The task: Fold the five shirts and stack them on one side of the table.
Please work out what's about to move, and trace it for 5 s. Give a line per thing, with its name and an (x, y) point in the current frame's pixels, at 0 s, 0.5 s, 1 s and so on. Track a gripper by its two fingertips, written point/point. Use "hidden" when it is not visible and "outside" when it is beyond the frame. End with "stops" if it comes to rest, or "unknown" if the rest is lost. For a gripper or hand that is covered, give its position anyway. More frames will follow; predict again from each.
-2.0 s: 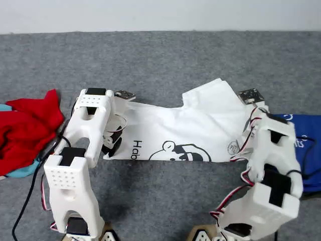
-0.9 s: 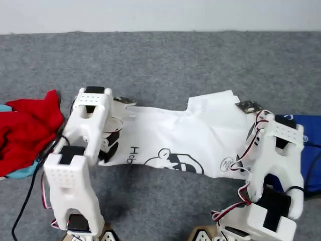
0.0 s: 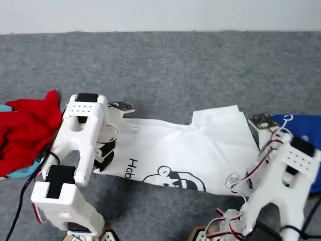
white printed T-shirt: (184, 154) (183, 155) (183, 156) (183, 156) (183, 156) (183, 156) (183, 156) (183, 156) (182, 156) (179, 158) (177, 160)
left gripper: (97, 168)/(101, 171) (87, 164)/(93, 167) (84, 160)/(91, 165) (85, 150)/(93, 155) (89, 148)/(98, 153) (92, 149)/(100, 154) stops
right gripper: (250, 179)/(254, 181) (247, 180)/(255, 183) (248, 181)/(257, 184) (250, 146)/(261, 152) (242, 112)/(254, 119) (231, 113)/(244, 116) (229, 115)/(238, 117) (229, 116)/(233, 117) (228, 119)/(232, 120) (220, 143)/(224, 144) (217, 164)/(221, 165)

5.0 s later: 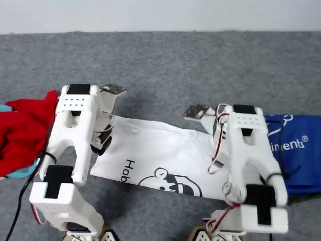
white printed T-shirt: (177, 160) (177, 160) (177, 160) (177, 160) (177, 160) (177, 160) (180, 160) (190, 161) (204, 162) (214, 160) (215, 161)
left gripper: (92, 151)/(100, 156) (93, 151)/(103, 156) (97, 153)/(108, 157) (98, 153)/(107, 157) (92, 150)/(102, 154) (94, 154)/(103, 158) (107, 150)/(110, 152) (138, 147)/(141, 149) (185, 157)/(188, 159) (223, 164)/(226, 167) (228, 163)/(230, 166)
right gripper: (217, 164)/(221, 165) (217, 157)/(227, 160) (214, 157)/(225, 160) (213, 158)/(225, 161) (213, 159)/(224, 162) (213, 159)/(224, 162) (220, 159)/(231, 162) (242, 162)/(254, 166) (272, 171)/(281, 178) (294, 178)/(302, 187) (299, 181)/(306, 190)

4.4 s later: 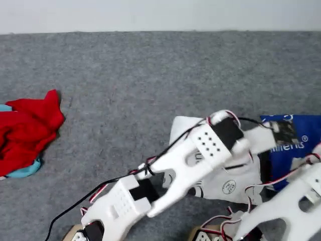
white printed T-shirt: (214, 160) (214, 161) (215, 162) (216, 163) (217, 164) (217, 164) (217, 164) (218, 164) (220, 165) (221, 165) (223, 165)
left gripper: (222, 164)/(225, 167) (227, 163)/(230, 166) (232, 161)/(234, 165) (238, 165)/(241, 170) (247, 173)/(249, 180) (254, 168)/(256, 178) (208, 119)/(214, 127) (179, 89)/(187, 95) (179, 89)/(188, 95) (180, 89)/(188, 95) (182, 91)/(191, 97)
right gripper: (293, 178)/(301, 187) (298, 180)/(305, 190) (303, 183)/(310, 193) (309, 190)/(315, 200) (315, 202)/(320, 212) (315, 203)/(320, 213) (275, 174)/(287, 182) (245, 161)/(263, 166) (245, 168)/(262, 172) (244, 174)/(261, 179) (244, 176)/(258, 179)

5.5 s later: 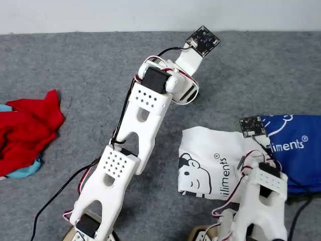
white printed T-shirt: (224, 165) (222, 165) (220, 163) (226, 141) (254, 123) (278, 141) (292, 155) (292, 162) stops
left gripper: (185, 93)/(194, 100) (185, 93)/(194, 100) (185, 93)/(194, 100) (185, 93)/(194, 100) (186, 94)/(195, 100) (190, 97)/(199, 103) (192, 98)/(203, 104) (192, 97)/(207, 104) (83, 54)/(104, 53) (0, 120)/(9, 110) (0, 156)/(5, 147)
right gripper: (244, 176)/(254, 178) (240, 173)/(244, 174) (238, 171)/(242, 172) (248, 146)/(252, 148) (277, 136)/(281, 138) (301, 168)/(304, 170) (315, 189)/(318, 193) (316, 196)/(319, 199) (314, 193)/(320, 201) (310, 178)/(319, 187) (306, 170)/(316, 179)

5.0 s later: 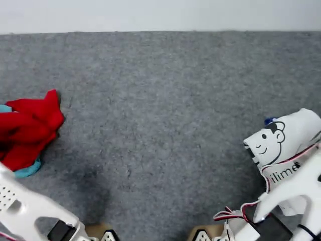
red T-shirt: (26, 131) (30, 126) (58, 118) (105, 112) (106, 111) (105, 111) (115, 107) (179, 100) (188, 107) (152, 105) (142, 108)
teal printed T-shirt: (18, 140) (19, 138) (25, 131) (36, 121) (37, 117) (37, 117) (39, 117) (62, 117) (68, 118) stops
left gripper: (0, 156)/(5, 147) (18, 138)/(23, 136) (71, 114)/(75, 115) (154, 104)/(161, 106) (158, 103)/(172, 109) (100, 115)/(114, 118) (119, 114)/(123, 114) (188, 97)/(193, 100) (173, 92)/(178, 94) (118, 91)/(123, 92) (105, 99)/(110, 100)
right gripper: (306, 170)/(316, 179) (306, 170)/(316, 179) (306, 170)/(316, 179) (306, 170)/(316, 179) (306, 170)/(316, 179) (306, 170)/(316, 179) (306, 170)/(316, 179) (306, 170)/(316, 179) (304, 169)/(314, 179) (288, 164)/(300, 173) (255, 155)/(269, 160)

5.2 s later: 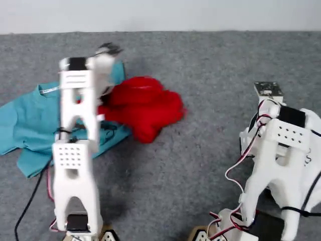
red T-shirt: (138, 109) (143, 117) (141, 116) (139, 114) (137, 113) (136, 113) (135, 114) (134, 115) (136, 116) (133, 117) (132, 118)
teal printed T-shirt: (66, 119) (67, 118) (57, 117) (48, 116) (40, 117) (36, 120) (32, 123) stops
left gripper: (99, 102)/(104, 103) (147, 105)/(165, 110) (93, 114)/(107, 116) (39, 122)/(48, 122) (22, 120)/(31, 118) (59, 100)/(76, 98) (91, 91)/(114, 90) (102, 122)/(125, 125) (102, 131)/(126, 135) (102, 115)/(126, 119) (103, 133)/(126, 140)
right gripper: (241, 151)/(257, 155) (240, 153)/(256, 158) (219, 143)/(235, 145) (198, 132)/(214, 132) (182, 125)/(196, 123) (170, 123)/(183, 120) (161, 122)/(171, 118) (161, 120)/(166, 118) (180, 113)/(184, 112) (155, 128)/(168, 125) (148, 126)/(160, 122)

